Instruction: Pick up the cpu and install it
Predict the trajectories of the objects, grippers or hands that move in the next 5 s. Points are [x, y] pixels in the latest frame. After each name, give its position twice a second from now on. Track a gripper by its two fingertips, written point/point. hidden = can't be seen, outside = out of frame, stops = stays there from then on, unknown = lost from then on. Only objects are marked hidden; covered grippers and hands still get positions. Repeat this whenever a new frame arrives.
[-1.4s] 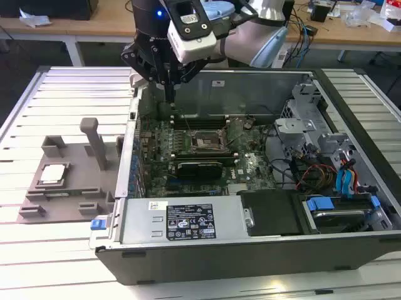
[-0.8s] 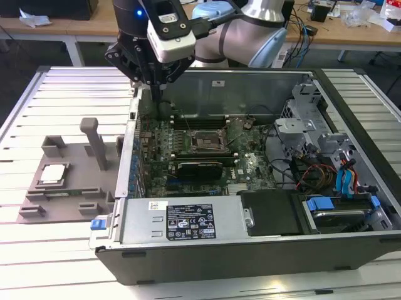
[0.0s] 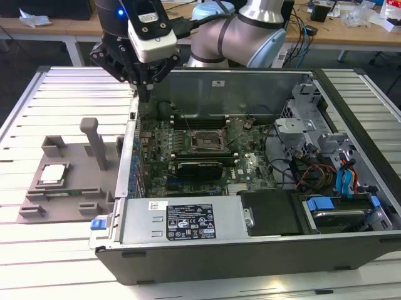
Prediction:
gripper: [147, 101]/[147, 101] [138, 101]/[138, 101] [132, 101]/[132, 101] [120, 101]/[120, 101] [111, 101]/[111, 101] [100, 101]/[100, 101] [90, 101]/[89, 101] [81, 101]/[81, 101] [74, 101]/[74, 101] [66, 101]/[66, 101] [59, 102]/[59, 102]

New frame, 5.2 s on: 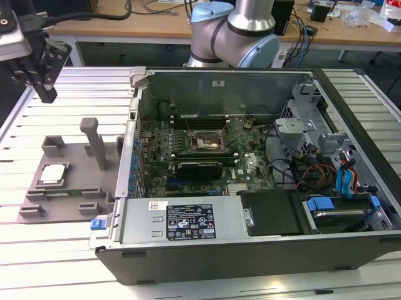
gripper: [55, 102]/[55, 102] [41, 102]/[41, 102] [30, 102]/[29, 102] [24, 102]/[23, 102] [17, 102]/[17, 102] [17, 102]/[17, 102] [17, 102]/[17, 102] [19, 102]/[15, 102] [29, 102]/[3, 101] [29, 105]/outside [29, 105]/outside

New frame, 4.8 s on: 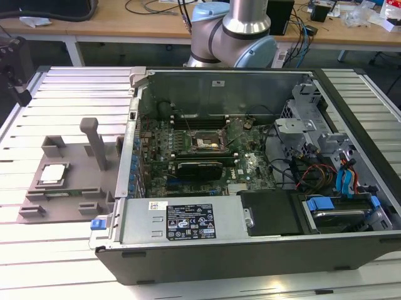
gripper: [29, 105]/outside [29, 106]/outside [30, 108]/outside [32, 110]/[0, 109] [32, 111]/[2, 111] [33, 112]/[3, 112] [34, 113]/[3, 113] [35, 115]/[4, 114] [35, 116]/[5, 116] [36, 117]/[6, 117] [37, 119]/[7, 119]

